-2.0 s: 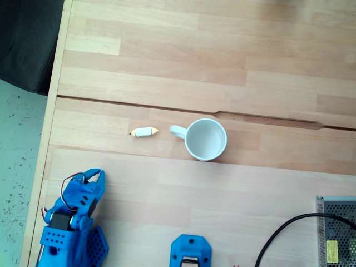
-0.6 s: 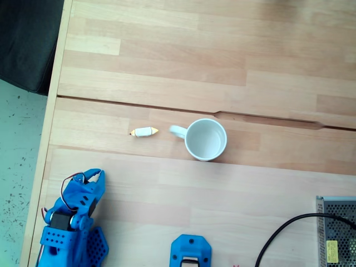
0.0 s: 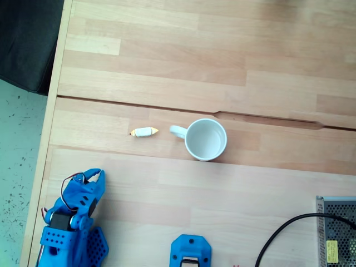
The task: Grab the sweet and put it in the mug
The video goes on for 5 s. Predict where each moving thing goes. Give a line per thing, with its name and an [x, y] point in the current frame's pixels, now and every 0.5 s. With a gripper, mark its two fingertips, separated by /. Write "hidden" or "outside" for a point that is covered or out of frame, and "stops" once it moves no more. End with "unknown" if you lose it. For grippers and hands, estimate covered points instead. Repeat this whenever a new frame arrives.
gripper: [103, 171]/[102, 171] [94, 152]/[94, 152] [106, 165]/[106, 165] [122, 161]/[122, 161] [143, 138]/[142, 135] [148, 136]/[142, 126] [154, 123]/[149, 113] [134, 124]/[130, 114] [131, 131]/[127, 121] [143, 130]/[138, 119] [141, 139]/[137, 129]

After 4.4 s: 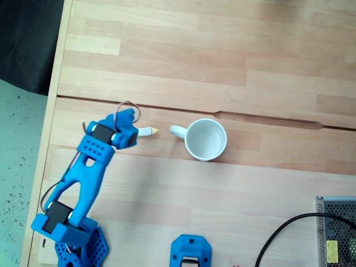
gripper: [140, 127]/[135, 116] [141, 138]/[136, 128] [148, 143]/[144, 132] [149, 146]/[146, 136] [152, 141]/[148, 131] [149, 141]/[145, 131] [146, 135]/[142, 125] [146, 136]/[142, 126] [147, 134]/[142, 125] [147, 135]/[142, 125] [146, 137]/[141, 128]

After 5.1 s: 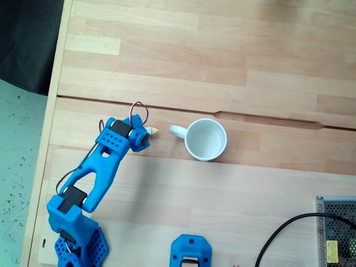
white and yellow wrapped sweet: [144, 132] [145, 133] [146, 134] [145, 133] [137, 120] [129, 108] [155, 129] [181, 145] [202, 153] [195, 140] [197, 141]
gripper: [146, 137]/[141, 128] [146, 138]/[141, 129] [146, 138]/[141, 130] [146, 138]/[144, 135] [146, 134]/[144, 132] [128, 108]/[126, 105] [148, 126]/[146, 122] [184, 172]/[184, 168] [205, 156]/[204, 152] [191, 136]/[190, 133] [199, 145]/[198, 142]

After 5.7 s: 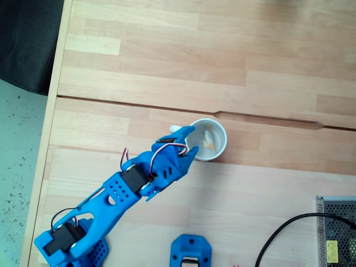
white and yellow wrapped sweet: [209, 139] [201, 146] stops
gripper: [200, 145]/[196, 132] [186, 144]/[184, 140] [124, 150]/[124, 150] [97, 163]/[97, 163] [98, 160]/[98, 160] [97, 159]/[97, 159] stops

